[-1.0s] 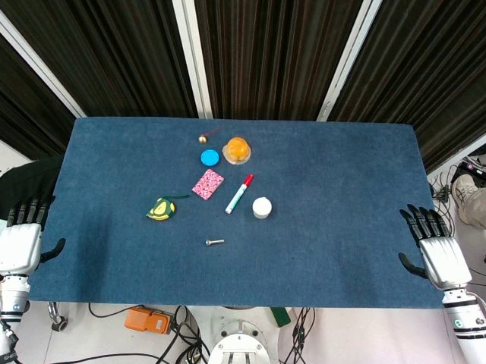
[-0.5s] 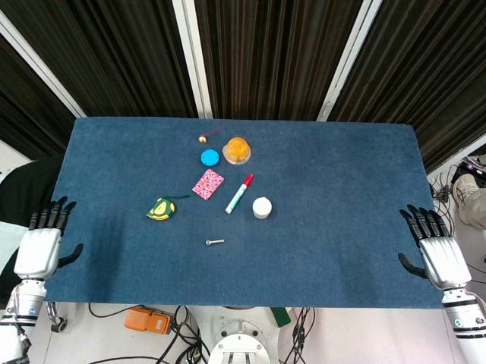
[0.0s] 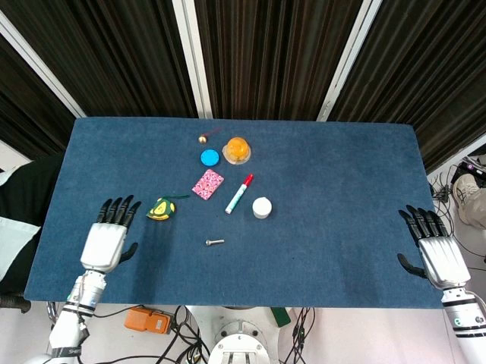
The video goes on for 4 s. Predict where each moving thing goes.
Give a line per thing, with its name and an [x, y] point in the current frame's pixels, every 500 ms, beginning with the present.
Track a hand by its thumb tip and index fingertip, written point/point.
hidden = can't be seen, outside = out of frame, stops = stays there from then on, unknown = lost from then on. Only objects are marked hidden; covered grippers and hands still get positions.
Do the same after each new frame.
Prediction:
silver metal bolt: [215, 242] [215, 242] [215, 242] [215, 242] [215, 242] [216, 243] [210, 236] [197, 220] [186, 205]
left robot hand: [136, 243]/[141, 202] [186, 246]/[193, 215] [208, 249]/[216, 227] [207, 246]/[212, 225] [209, 246]/[214, 227] [213, 246]/[219, 229] [209, 240]/[214, 224] [196, 224]/[200, 212] [185, 209]/[188, 201]

